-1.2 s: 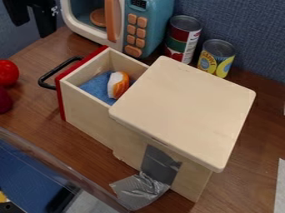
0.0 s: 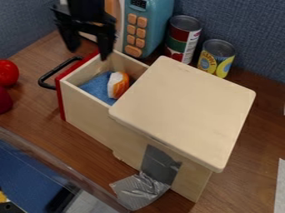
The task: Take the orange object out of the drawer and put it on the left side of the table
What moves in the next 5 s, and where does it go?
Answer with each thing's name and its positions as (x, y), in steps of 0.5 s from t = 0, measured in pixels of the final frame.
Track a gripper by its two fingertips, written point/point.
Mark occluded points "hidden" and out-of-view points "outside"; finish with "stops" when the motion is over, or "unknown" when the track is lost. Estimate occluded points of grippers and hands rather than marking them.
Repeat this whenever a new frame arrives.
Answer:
orange and white toy sushi: (118, 85) (118, 85) (118, 85) (117, 86) (114, 90) (118, 85) (116, 85) (109, 81) (106, 42) (80, 6) (70, 17)
black robot gripper: (73, 52)/(104, 60) (85, 63)/(114, 70) (97, 73)/(125, 79) (107, 83)/(130, 87) (111, 86)/(117, 88) (101, 80)/(118, 84) (95, 81)/(127, 88) (93, 83)/(117, 88) (88, 45)/(111, 48) outside outside

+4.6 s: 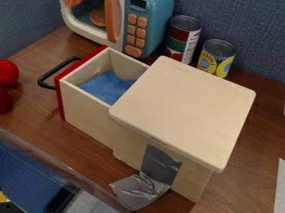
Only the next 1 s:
orange and white toy sushi: (71, 1) (70, 21) (69, 42)

